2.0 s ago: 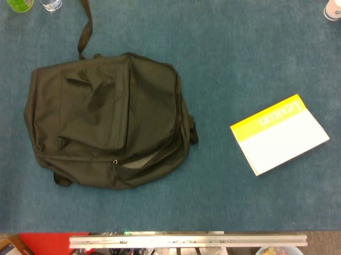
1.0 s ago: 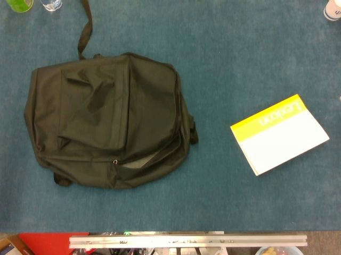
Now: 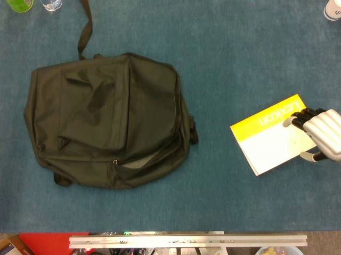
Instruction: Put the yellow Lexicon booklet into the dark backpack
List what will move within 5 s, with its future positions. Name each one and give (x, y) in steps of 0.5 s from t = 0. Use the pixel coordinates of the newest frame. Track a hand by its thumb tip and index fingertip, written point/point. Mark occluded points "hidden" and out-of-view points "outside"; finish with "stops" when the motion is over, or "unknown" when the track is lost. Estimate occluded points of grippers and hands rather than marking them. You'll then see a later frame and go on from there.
yellow and white Lexicon booklet: (279, 134) (279, 134) (278, 132) (270, 120) (267, 116) (267, 116) (267, 116) (273, 113) (286, 105) stops
right robot hand: (300, 154)/(283, 125) (309, 156)/(291, 126) (314, 139)/(299, 106) (306, 109)/(294, 76) (296, 120)/(280, 87) (269, 157)/(244, 128) (249, 168)/(220, 145) (257, 168)/(228, 145) (289, 159)/(262, 132) (314, 129)/(297, 94) (331, 109)/(320, 70)

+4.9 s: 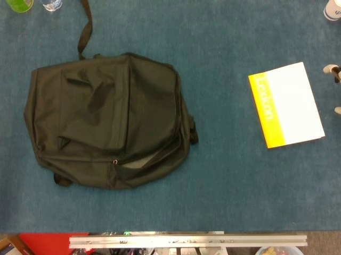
yellow and white Lexicon booklet: (286, 105) (282, 105) (259, 101) (259, 101) (251, 104) (244, 109) (240, 113) (240, 113) (240, 113) (241, 112) (248, 107)
right robot hand: (335, 110)/(324, 71) (316, 105)/(302, 67) (289, 98)/(272, 61) (294, 86)/(282, 46) (270, 79)/(259, 40) (256, 76)/(243, 36) (255, 85)/(238, 45) (239, 127)/(213, 92) (236, 145)/(207, 110) (239, 148)/(211, 112) (262, 136)/(238, 95)

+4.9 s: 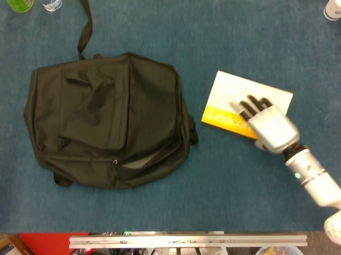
yellow and white Lexicon booklet: (247, 108) (252, 104) (252, 104) (250, 96) (249, 91) (248, 89) (248, 89) (246, 89) (241, 81) (237, 70) (242, 68)
right robot hand: (256, 142)/(230, 103) (289, 112)/(267, 62) (268, 140)/(244, 99) (277, 121)/(257, 78) (280, 110)/(261, 66) (274, 111)/(254, 75) (272, 113)/(254, 84) (267, 109)/(248, 81) (262, 100)/(247, 80) (255, 88)/(249, 80) (265, 75)/(259, 65)

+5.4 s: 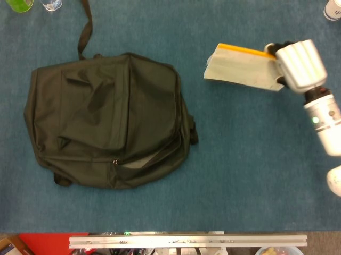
yellow and white Lexicon booklet: (246, 66) (267, 45) (270, 42) (270, 42) (271, 40) (272, 38) (272, 40) (268, 44) (246, 62) (207, 94) (175, 115)
left robot hand: outside (47, 137)/(70, 103) (91, 142)/(117, 124) (118, 143)/(142, 133) (142, 144)/(165, 136) (155, 142)/(178, 135) (151, 135)/(167, 129) (143, 128)/(150, 126) (134, 119)/(140, 113) (122, 106)/(128, 96) (116, 104)/(123, 92)
right robot hand: (273, 64)/(267, 53) (296, 45)/(294, 33) (299, 41)/(298, 30) (299, 41)/(297, 30) (300, 39)/(298, 28) (300, 38)/(299, 26) (301, 39)/(299, 27) (298, 43)/(296, 31) (277, 59)/(273, 47) (237, 87)/(230, 75) (200, 104)/(192, 93)

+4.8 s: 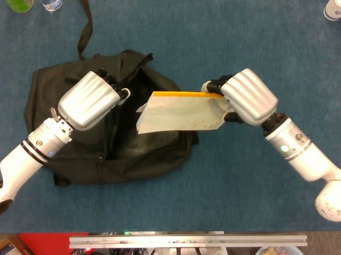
yellow and white Lexicon booklet: (184, 112) (161, 120) (146, 121) (150, 118) (153, 114) (151, 112) (140, 113) (131, 118) (130, 121) (130, 122) hidden
left robot hand: (117, 104)/(124, 92) (116, 104)/(123, 91) (116, 104)/(124, 92) (115, 103)/(122, 90) (115, 103)/(122, 90) (114, 102)/(121, 89) (111, 100)/(119, 87) (109, 102)/(117, 89) (108, 103)/(116, 90) (112, 106)/(124, 91) (106, 113)/(132, 87)
right robot hand: (212, 102)/(203, 91) (183, 108)/(175, 97) (161, 101)/(153, 93) (165, 97)/(158, 89) (168, 95)/(160, 87) (163, 93)/(156, 85) (147, 95)/(140, 87) (135, 99)/(128, 91) (139, 105)/(128, 79) (174, 98)/(151, 61) (249, 80)/(231, 41)

